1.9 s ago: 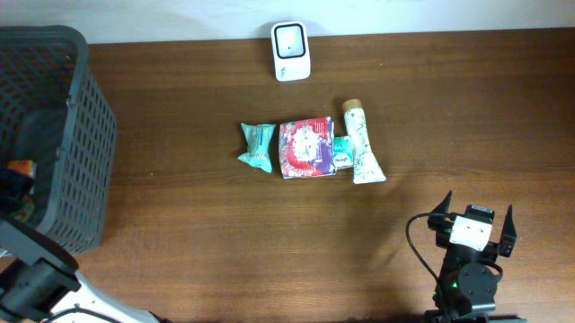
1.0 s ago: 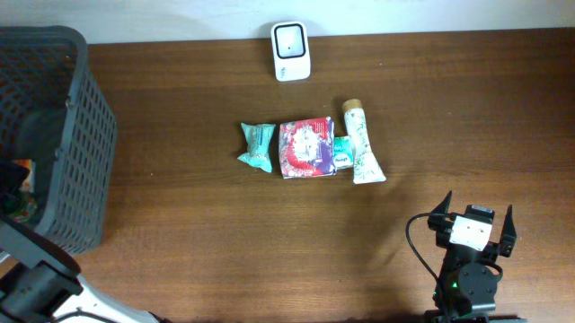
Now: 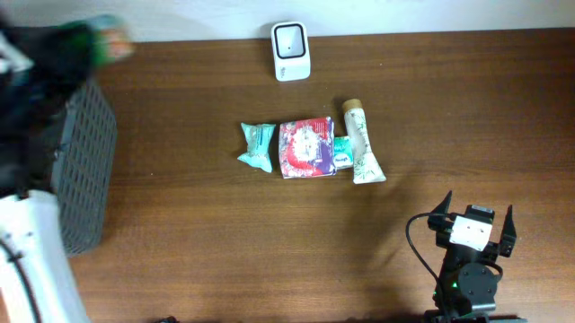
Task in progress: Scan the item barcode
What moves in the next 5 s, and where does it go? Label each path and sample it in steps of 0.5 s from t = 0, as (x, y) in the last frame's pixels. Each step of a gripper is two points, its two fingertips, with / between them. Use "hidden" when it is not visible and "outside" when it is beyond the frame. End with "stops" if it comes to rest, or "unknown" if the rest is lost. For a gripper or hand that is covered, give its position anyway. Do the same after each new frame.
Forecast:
jar with green lid: (101, 41) (215, 110) (218, 115) (220, 121) (223, 125) stops
robot's left gripper: (70, 54)/(85, 36) (192, 102)/(219, 96) (205, 123)/(229, 119) (199, 116)/(239, 109) (159, 100)/(210, 89) outside/(40, 64) outside/(18, 114) (4, 168)/(43, 159) (20, 173)/(52, 169) (19, 169)/(43, 166) (33, 178)/(38, 177)

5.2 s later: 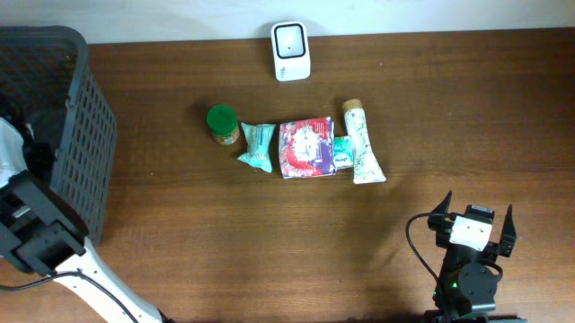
small orange tissue pack: hidden hidden hidden (190, 144) (203, 152) (216, 160) (226, 166) stops
robot's left gripper: (40, 184)/(40, 184) (70, 79)/(70, 79) (191, 103)/(191, 103) (196, 140)/(196, 140) (199, 155)/(199, 155) (211, 165)/(212, 165) (218, 155)/(236, 144) (188, 156)/(220, 143) (157, 196)/(197, 184) (140, 202)/(195, 188) (140, 199)/(195, 185)

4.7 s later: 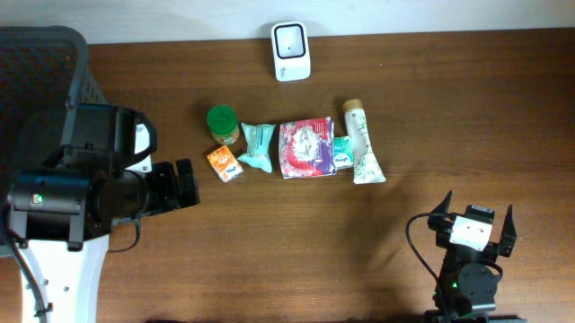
white tube with gold cap: (362, 144) (362, 144) (362, 144) (362, 144) (362, 144) (362, 144) (363, 145) (367, 151) (395, 163) stops
robot's right gripper: (451, 190)/(503, 201) (390, 197)/(437, 181) (395, 201)/(457, 166) (355, 144)/(387, 130) (367, 131)/(404, 140) (366, 137)/(391, 144) (363, 141)/(380, 146) (369, 153)/(371, 153) (383, 153)/(408, 157) (365, 144)/(392, 144) (350, 135)/(383, 135)

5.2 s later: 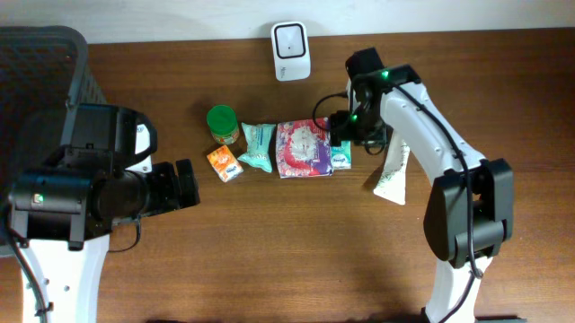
small teal tissue pack: (339, 153) (341, 153) (359, 155) (376, 158) stops
red and purple floral package: (304, 147) (304, 148) (304, 148) (304, 148) (308, 151) (335, 151) (329, 149) (300, 150) (300, 152) (301, 157) (314, 161)
robot's right gripper: (332, 143)/(361, 144) (333, 155)/(351, 155) (366, 145)/(401, 147) (326, 141)/(362, 143) (317, 162)/(323, 163) (363, 135)/(363, 135) (298, 163)/(326, 155) (322, 124)/(363, 121) (312, 154)/(335, 154) (318, 164)/(318, 164) (317, 150)/(343, 154)

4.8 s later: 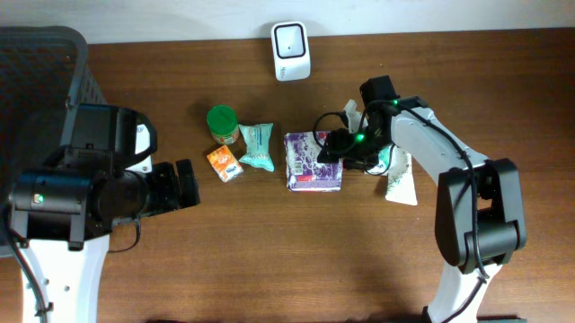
red and purple floral package: (314, 161) (315, 161) (312, 100) (310, 49) (309, 50) (314, 53) (314, 56) (319, 62) (340, 81) (342, 122) (317, 154)
robot's right gripper: (320, 159)/(342, 164) (323, 158)/(330, 159) (323, 96)/(323, 96) (320, 45)/(320, 45) (320, 49)/(320, 49) (323, 52)/(324, 51) (324, 53)/(324, 53) (325, 56)/(325, 56) (336, 68)/(337, 68) (355, 119)/(355, 119) (297, 148)/(314, 140)

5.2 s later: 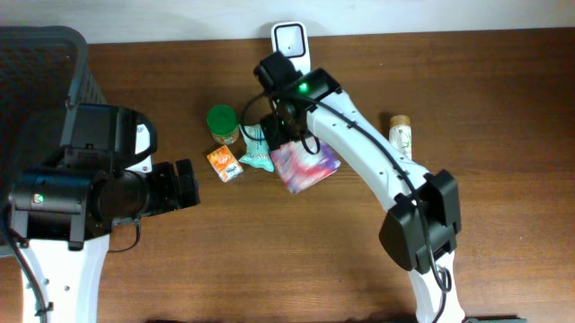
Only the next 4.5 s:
red and purple floral package: (303, 160) (301, 159) (301, 133) (308, 91) (329, 85) (338, 92) (328, 94) (317, 63) (307, 31) (289, 27)
robot's right gripper: (273, 137)/(303, 127) (315, 135)/(336, 128) (318, 152)/(318, 152) (316, 52)/(316, 52) (327, 69)/(351, 68) (345, 80)/(370, 76) (330, 94)/(359, 93) (337, 112)/(342, 112) (324, 38)/(324, 38) (299, 31)/(300, 31)

